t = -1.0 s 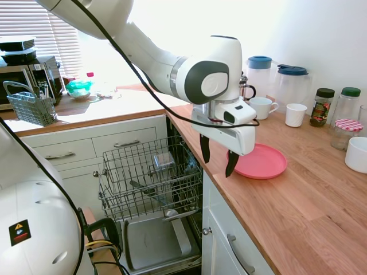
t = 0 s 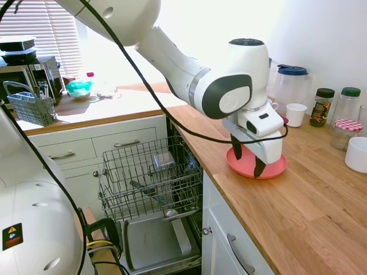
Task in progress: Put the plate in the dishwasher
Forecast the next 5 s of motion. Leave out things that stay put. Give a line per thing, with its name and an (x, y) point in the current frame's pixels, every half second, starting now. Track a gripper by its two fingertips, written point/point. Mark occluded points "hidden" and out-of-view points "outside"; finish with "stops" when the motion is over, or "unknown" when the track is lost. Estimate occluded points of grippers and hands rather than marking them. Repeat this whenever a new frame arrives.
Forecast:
pink plastic plate: (256, 160) (255, 159) (253, 158) (251, 156) (248, 152) (247, 139) (227, 114) (185, 109) (152, 129) (135, 146) (134, 159)
robot gripper: (239, 160)/(255, 178) (249, 160)/(264, 179) (257, 161)/(269, 179) (260, 165)/(267, 176) (263, 164)/(265, 169) (266, 143)/(268, 147) (244, 108)/(246, 111) (197, 97)/(199, 97) (157, 113)/(159, 113) (135, 128)/(138, 127) (133, 140)/(137, 140)

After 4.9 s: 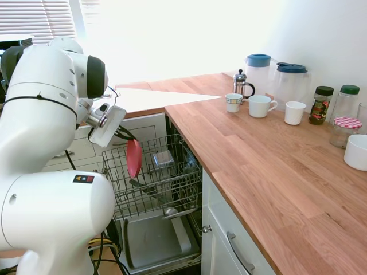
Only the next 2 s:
pink plastic plate: (134, 159) (133, 162) (132, 165) (130, 167) (129, 167)
robot gripper: (134, 140)/(136, 140) (130, 144)/(137, 144) (127, 148)/(137, 148) (123, 153)/(136, 150) (118, 156)/(133, 149)

